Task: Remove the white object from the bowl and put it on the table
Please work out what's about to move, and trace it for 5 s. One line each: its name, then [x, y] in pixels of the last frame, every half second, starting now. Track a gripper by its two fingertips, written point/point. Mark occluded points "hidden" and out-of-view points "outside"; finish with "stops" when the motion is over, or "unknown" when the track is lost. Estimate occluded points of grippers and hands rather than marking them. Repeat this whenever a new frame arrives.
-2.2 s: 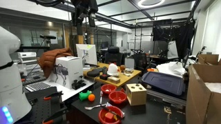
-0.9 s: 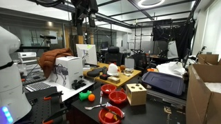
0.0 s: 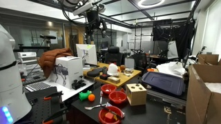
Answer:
gripper: [104, 38]/[93, 41] [108, 47]/[99, 48] [108, 52]/[100, 53] [110, 58]/[103, 59] [111, 64]/[104, 65] [110, 75]/[104, 74] [109, 81]/[103, 79] [108, 84]/[102, 82] [107, 88]/[101, 85] [106, 89]/[100, 87] [107, 88]/[102, 85]

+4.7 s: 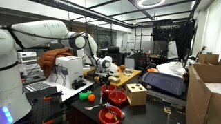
gripper: [107, 88]/[101, 86] [108, 88]/[103, 86] [107, 90]/[102, 87] [107, 90]/[101, 87] [108, 89]/[103, 86] [111, 86]/[106, 83] [109, 87]/[105, 83] [108, 89]/[105, 85] [105, 88]/[104, 84] [103, 87]/[104, 85] [102, 87]/[104, 85]

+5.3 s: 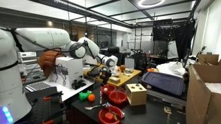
gripper: [103, 86]/[105, 85] [105, 85]/[107, 83] [106, 86]/[108, 84] [106, 88]/[108, 85] stops

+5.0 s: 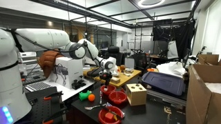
small white ball: [105, 90] [105, 90] [105, 90] [105, 90] [105, 90] [105, 89] [106, 88] [109, 86] [113, 84] [117, 85] [119, 87]
gripper: [106, 88]/[108, 85] [107, 89]/[108, 86] [106, 89]/[108, 86] [105, 90]/[107, 87] [105, 91]/[106, 89] [105, 91]/[106, 89] [106, 90]/[107, 89] [110, 86]/[110, 84] [114, 84]/[114, 82] [117, 86]/[117, 84] [119, 89]/[119, 86]

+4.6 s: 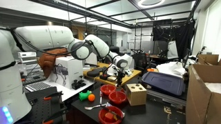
small white ball: [117, 85] [120, 87] [122, 86] [121, 86] [118, 92] [114, 96] [110, 93] [102, 91] [99, 90] [97, 90] [95, 90]
gripper: [118, 87]/[117, 84] [120, 89]/[119, 87] [122, 88]/[122, 85] [122, 88]/[121, 86] [118, 96]/[117, 93] [115, 97]/[115, 95] [111, 95]/[110, 92] [103, 92]/[102, 90] [99, 93]/[98, 91] [98, 91]/[97, 89] [96, 91]/[95, 89]

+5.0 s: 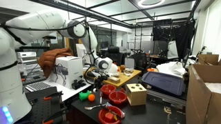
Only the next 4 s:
small white ball: [95, 90] [95, 92] [96, 93] [95, 95] stops
gripper: [96, 91]/[95, 89] [96, 94]/[94, 92] [97, 94]/[95, 92] [98, 94]/[95, 91] [101, 93]/[96, 89] [108, 85]/[103, 82] [109, 80]/[103, 77] [109, 77]/[102, 74] [107, 73]/[101, 69]

